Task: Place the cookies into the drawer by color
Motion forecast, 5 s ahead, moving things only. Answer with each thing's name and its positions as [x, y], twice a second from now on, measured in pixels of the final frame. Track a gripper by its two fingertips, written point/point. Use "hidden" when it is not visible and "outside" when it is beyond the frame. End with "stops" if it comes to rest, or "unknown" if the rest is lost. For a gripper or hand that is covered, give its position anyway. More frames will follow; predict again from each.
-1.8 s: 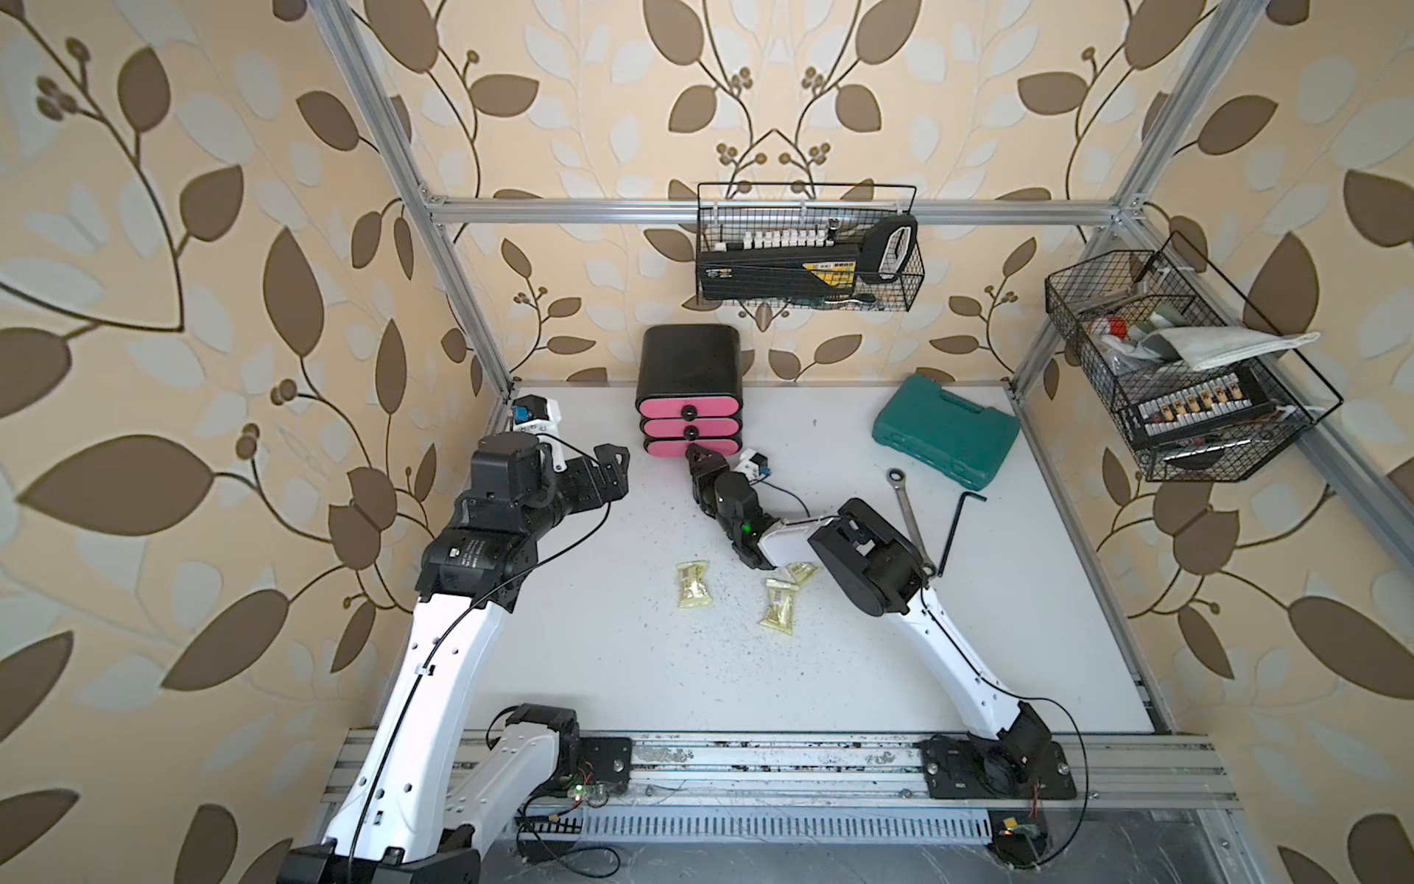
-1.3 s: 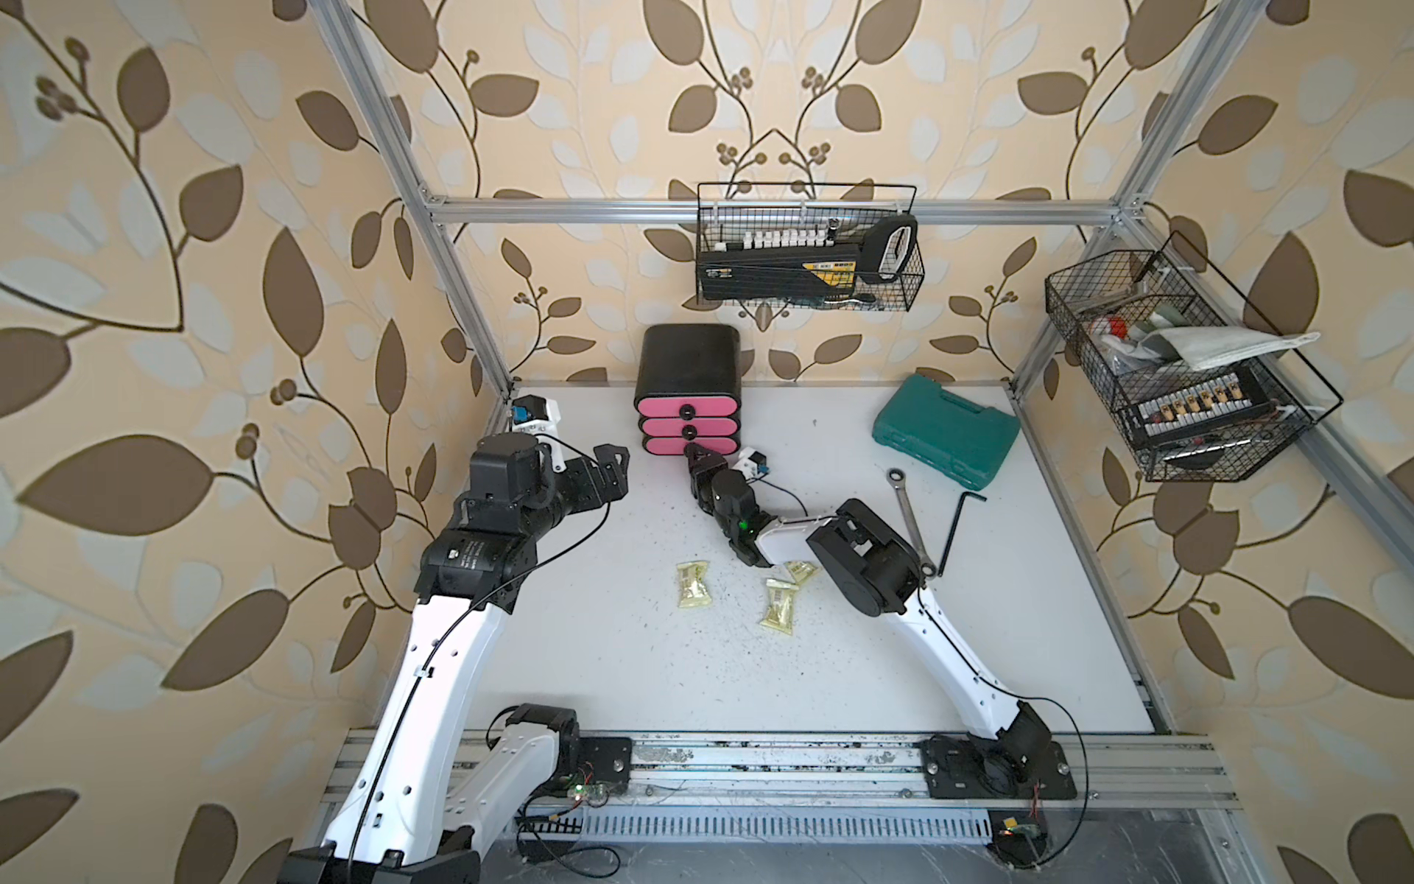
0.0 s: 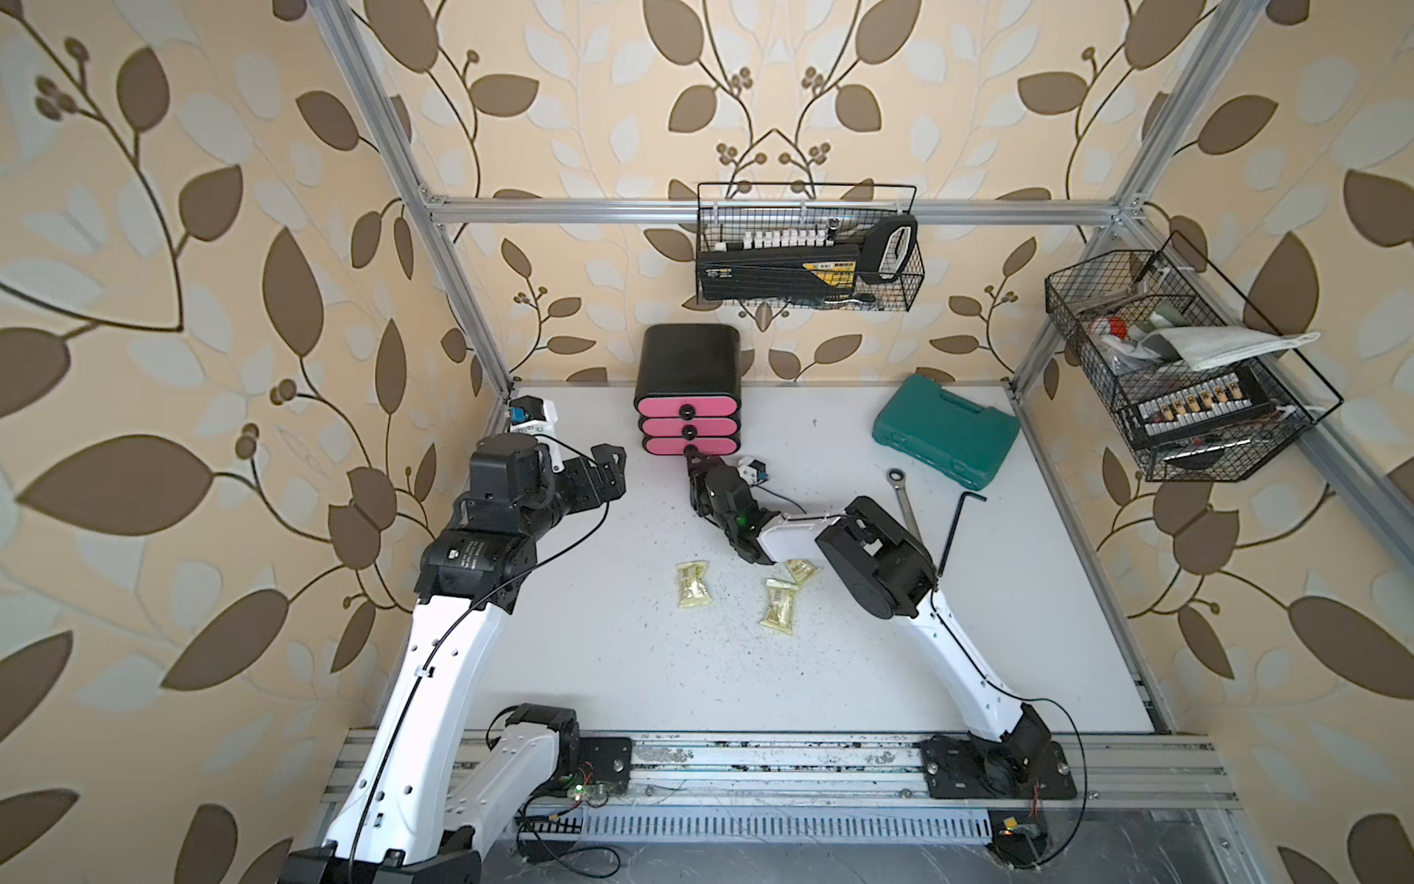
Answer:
pink drawer: [692, 433] [692, 433] [692, 433] [694, 448] [697, 466] [700, 482] stops
yellow cookie packet: hidden hidden hidden hidden hidden hidden [853, 559] [853, 559] [852, 559] [851, 559] [817, 533]
robot's right gripper: [691, 451]/[693, 473] [690, 443]/[690, 464] [692, 442]/[692, 455] [699, 458]/[700, 469] [699, 500]/[700, 510] [701, 508]/[702, 525] [723, 523]/[733, 543] [826, 477]/[858, 488] [856, 563]/[886, 579] [855, 566]/[864, 571] [832, 554]/[836, 555]

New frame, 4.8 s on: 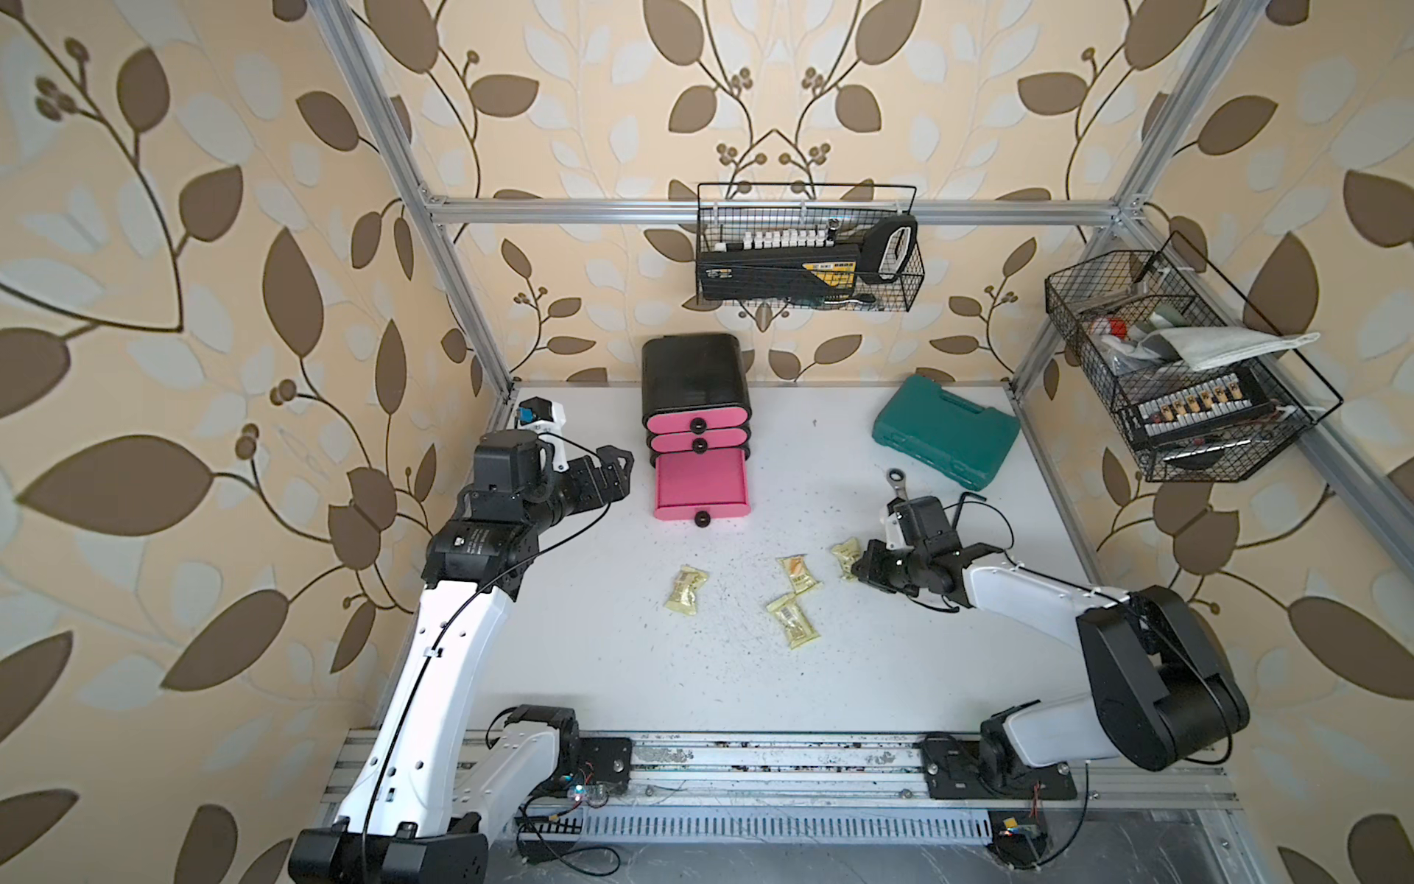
yellow cookie packet: [798, 575] [798, 575] [798, 575] [798, 575] [798, 575] [798, 575] [796, 573] [793, 568] [775, 545] [748, 513] [721, 480]
yellow cookie packet: [851, 559] [779, 506] [726, 469] [730, 476] [731, 488] stops
robot's right gripper: [854, 569]/[857, 570] [780, 511]/[783, 511] [733, 482]/[736, 482] [733, 486]/[743, 488] [751, 477]/[771, 480] [815, 544]/[837, 548] [797, 575]/[818, 584] [799, 576]/[802, 577] [784, 557]/[787, 557] [739, 507]/[741, 507] [721, 476]/[724, 477]

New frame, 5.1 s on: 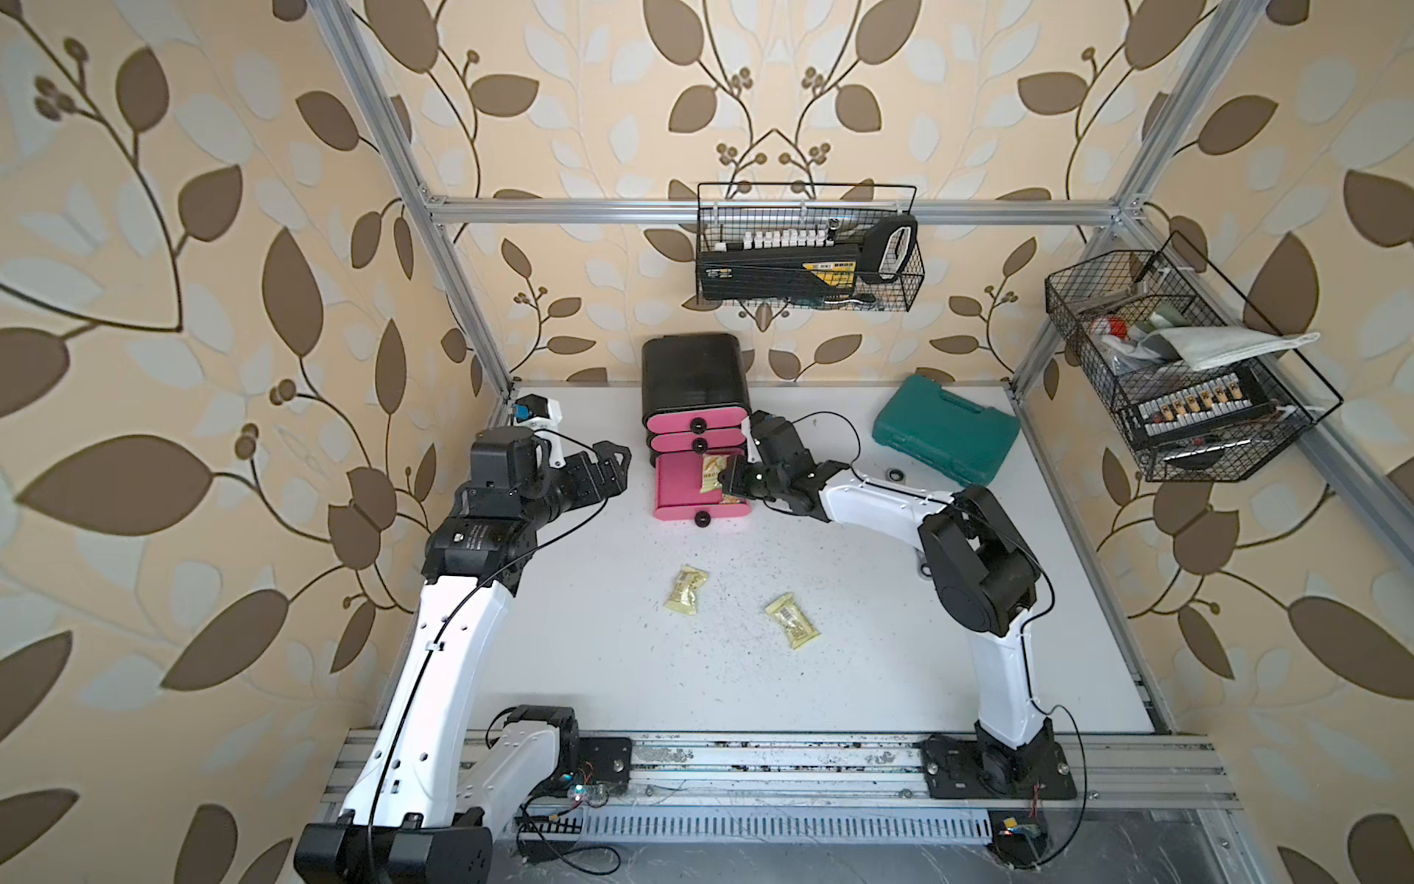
yellow cookie packet: [687, 590] [687, 590] [687, 590] [687, 590] [689, 590] [697, 592] [698, 592] hidden [681, 484] stops
robot's left gripper: [574, 469]/[627, 453] [575, 470]/[628, 453] [623, 494]/[679, 487] [654, 595]/[710, 599] [674, 587]/[718, 590] [699, 591]/[720, 592] [709, 582]/[720, 583] [708, 499]/[720, 500] [683, 477]/[693, 477] [674, 488]/[688, 487] [666, 483]/[695, 480]
robot's right gripper: [720, 475]/[722, 476] [717, 480]/[719, 480] [786, 501]/[797, 499] [815, 561]/[840, 551] stops

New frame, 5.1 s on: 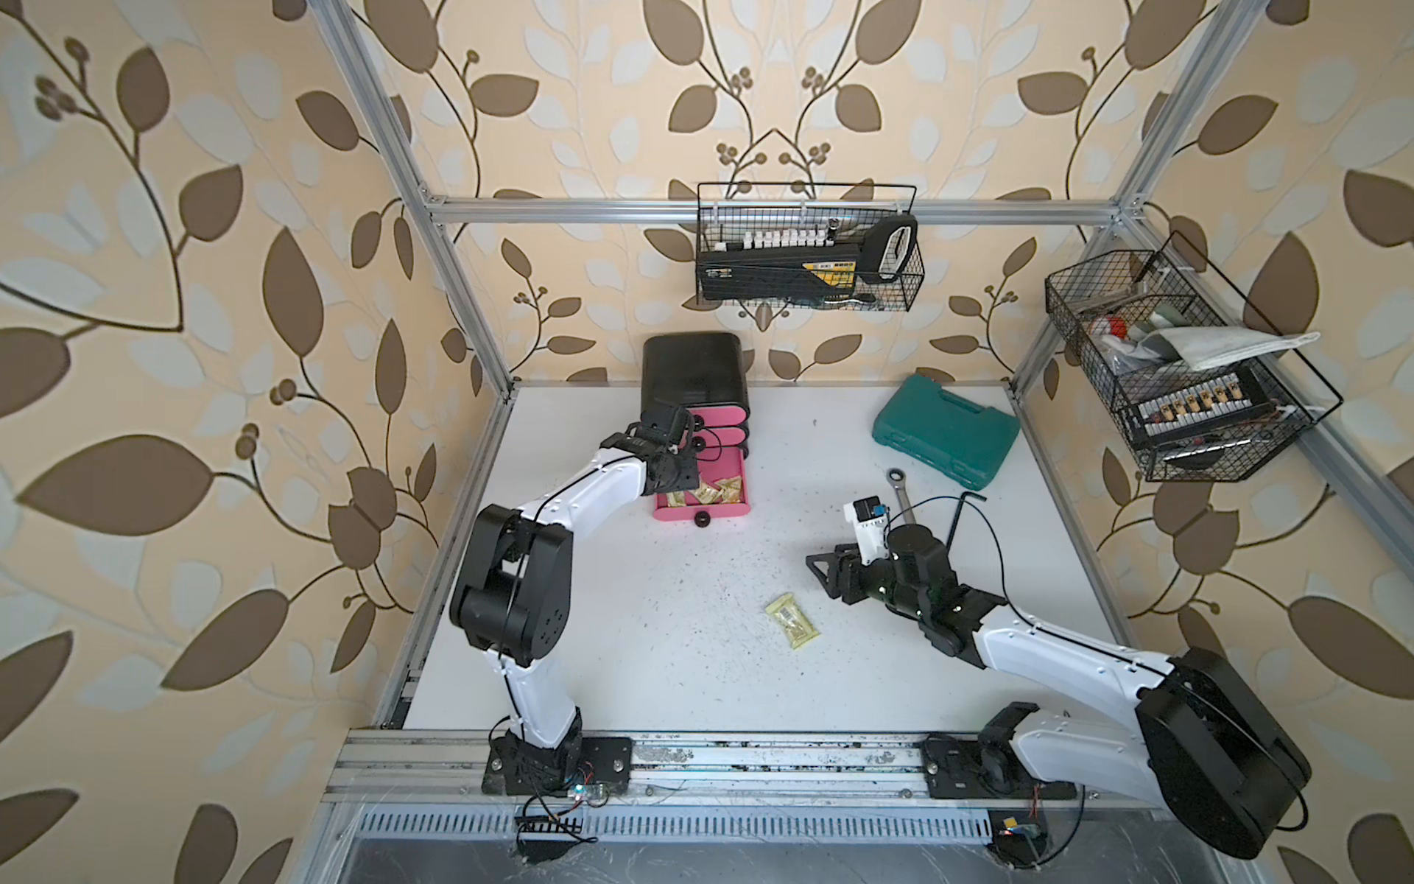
yellow cookie packet: [791, 621] [791, 621] [791, 621] [791, 621] [791, 621] [768, 591] [716, 520] [705, 475] hidden hidden [714, 466]
robot's left gripper: [662, 478]/[693, 474] [704, 510]/[738, 516] [634, 547]/[691, 562] [634, 567]/[694, 584] [630, 563]/[691, 580] [628, 566]/[688, 585] [611, 562]/[673, 577] stops
robot's right gripper: [808, 560]/[835, 551] [808, 562]/[836, 553] [791, 630]/[822, 616] [789, 643]/[826, 625] [786, 638]/[813, 622] [781, 613]/[796, 603] [725, 519]/[738, 511] [712, 480]/[723, 471] [708, 474]/[726, 455] [697, 461]/[719, 443] [761, 512]/[788, 508]

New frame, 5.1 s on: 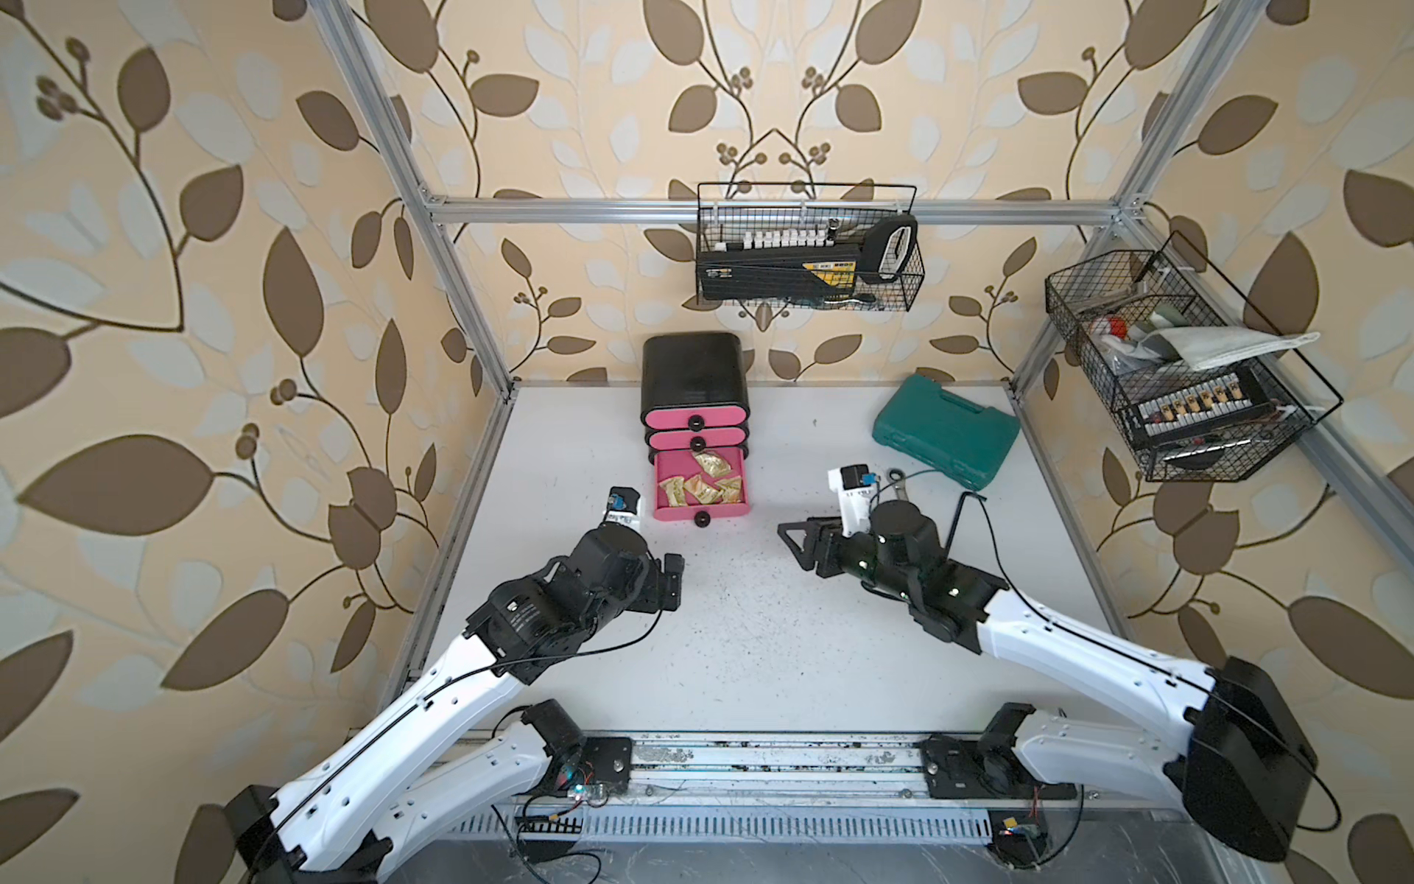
pink drawer: [703, 484] [703, 484] [702, 482] [698, 476] [698, 469] [698, 462] [698, 462] [698, 462] [698, 461] [693, 453] [686, 443]
yellow cookie packet: [674, 491] [674, 491] [673, 489] [672, 481] [672, 474] [672, 469] [672, 469] [672, 469] [672, 467] [666, 460] [659, 449]
robot's left gripper: [619, 558]/[682, 565] [658, 558]/[709, 545] [676, 531]/[712, 527] [680, 524]/[706, 522] [686, 515]/[697, 514] [687, 496]/[711, 493] [689, 505]/[726, 503] [692, 502]/[714, 501] [693, 499]/[708, 499] [686, 490]/[702, 489] [677, 468]/[697, 467]
robot's right gripper: [779, 528]/[806, 524] [835, 568]/[867, 567] [836, 572]/[866, 575] stops

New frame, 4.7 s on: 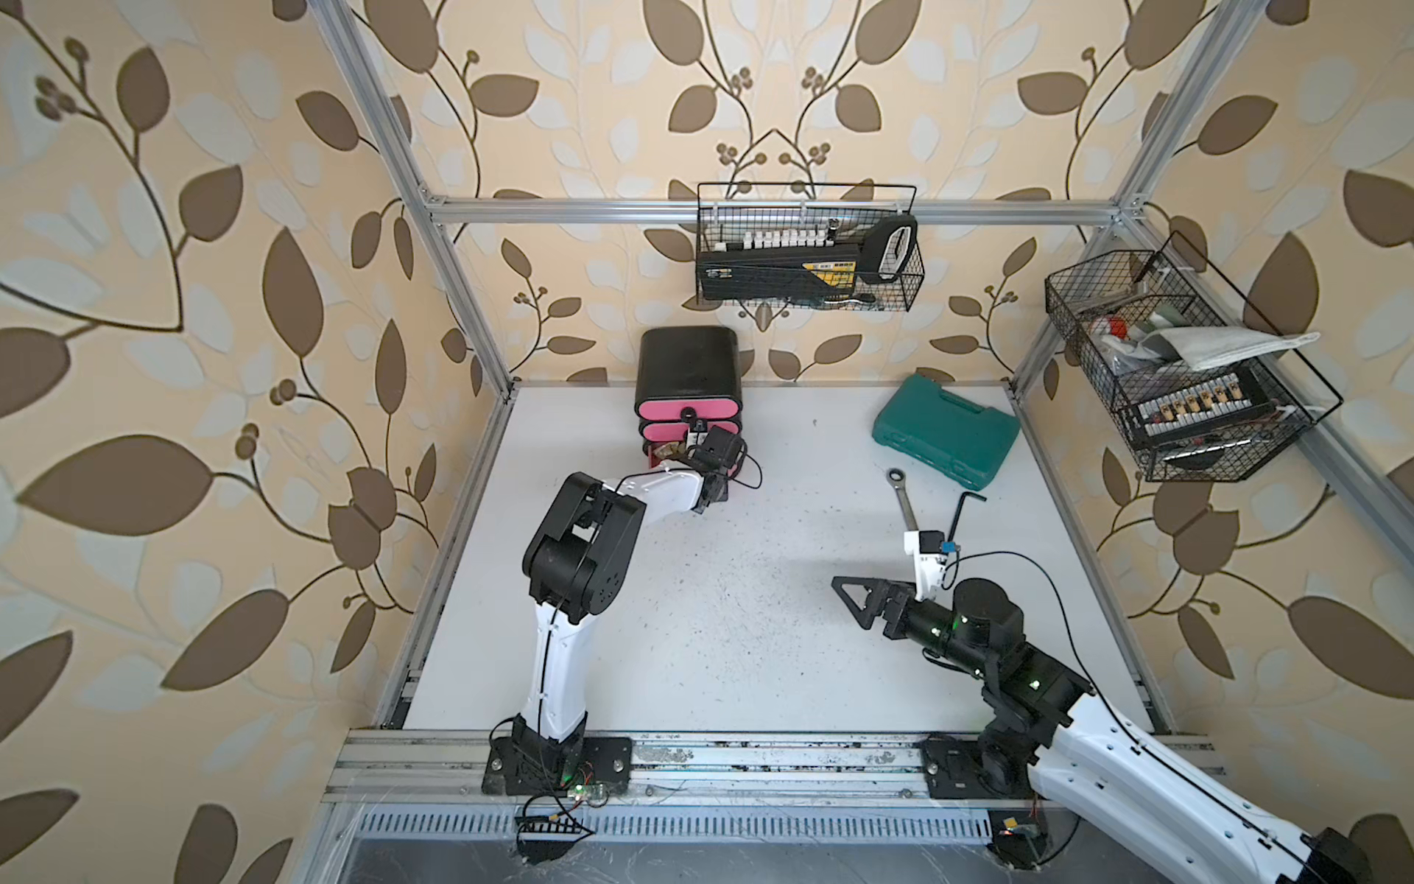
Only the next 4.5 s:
robot's left gripper: [685, 481]/[701, 481] [671, 457]/[696, 457] [661, 431]/[693, 430] [667, 450]/[700, 442] [628, 433]/[681, 428] [575, 466]/[634, 455] [569, 462]/[628, 449] stops
robot's right gripper: [835, 581]/[864, 585] [834, 584]/[865, 586] [835, 586]/[867, 589] [835, 584]/[866, 587] [751, 514]/[767, 525] [701, 471]/[702, 473] [697, 452]/[698, 454] [698, 435]/[699, 437] [695, 430]/[696, 432] [734, 435]/[735, 437]

